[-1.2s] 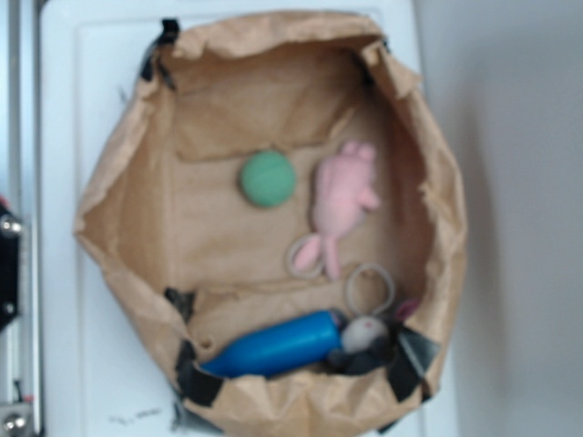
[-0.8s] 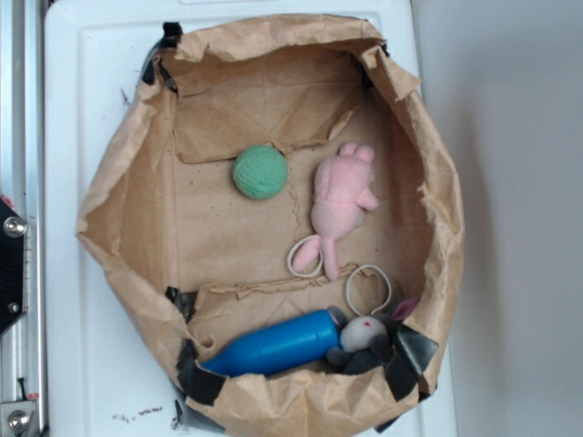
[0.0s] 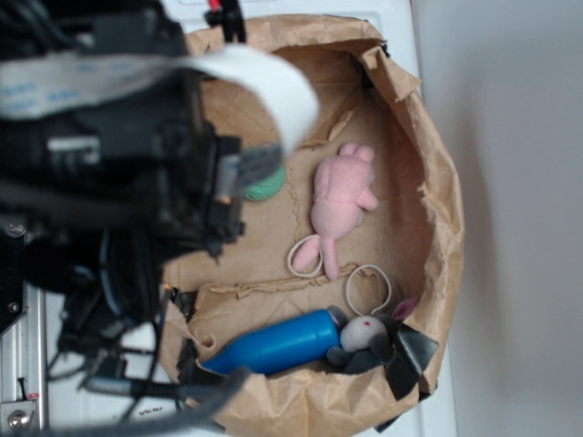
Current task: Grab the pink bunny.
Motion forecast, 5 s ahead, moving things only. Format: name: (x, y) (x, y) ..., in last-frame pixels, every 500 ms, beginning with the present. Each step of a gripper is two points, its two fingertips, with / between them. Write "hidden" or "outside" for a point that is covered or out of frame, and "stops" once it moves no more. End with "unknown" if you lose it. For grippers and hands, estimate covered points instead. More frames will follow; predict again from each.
black robot gripper: (146, 305)/(159, 118) (200, 266)/(218, 97) (314, 250)/(314, 105) (345, 262)/(345, 116) (281, 217)/(332, 169) (319, 227)/(357, 188) (335, 226)/(353, 164) (346, 226)/(346, 140) (346, 232)/(350, 155) (332, 220)/(345, 169) (319, 231)/(331, 191)

